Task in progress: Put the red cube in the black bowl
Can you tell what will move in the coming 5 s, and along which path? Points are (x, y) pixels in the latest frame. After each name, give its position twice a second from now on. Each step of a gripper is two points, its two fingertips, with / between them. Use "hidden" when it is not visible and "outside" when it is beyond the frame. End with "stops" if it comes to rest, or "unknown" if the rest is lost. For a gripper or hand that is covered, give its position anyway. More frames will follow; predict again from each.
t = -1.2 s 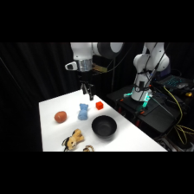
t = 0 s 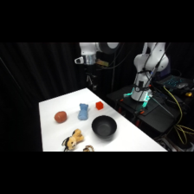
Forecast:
red cube: (99, 105) (99, 105) (99, 105) (99, 105) (99, 105) (99, 105) (99, 103) (98, 101) (100, 104) (102, 108) (105, 116)
robot gripper: (89, 85)/(95, 90) (91, 90)/(96, 94) (92, 94)/(97, 99) (94, 99)/(99, 103) (97, 101)/(101, 105) (98, 103)/(102, 107) (97, 101)/(101, 105) (97, 99)/(100, 102) (99, 101)/(102, 105) (101, 105)/(104, 109) (103, 113)/(108, 117)

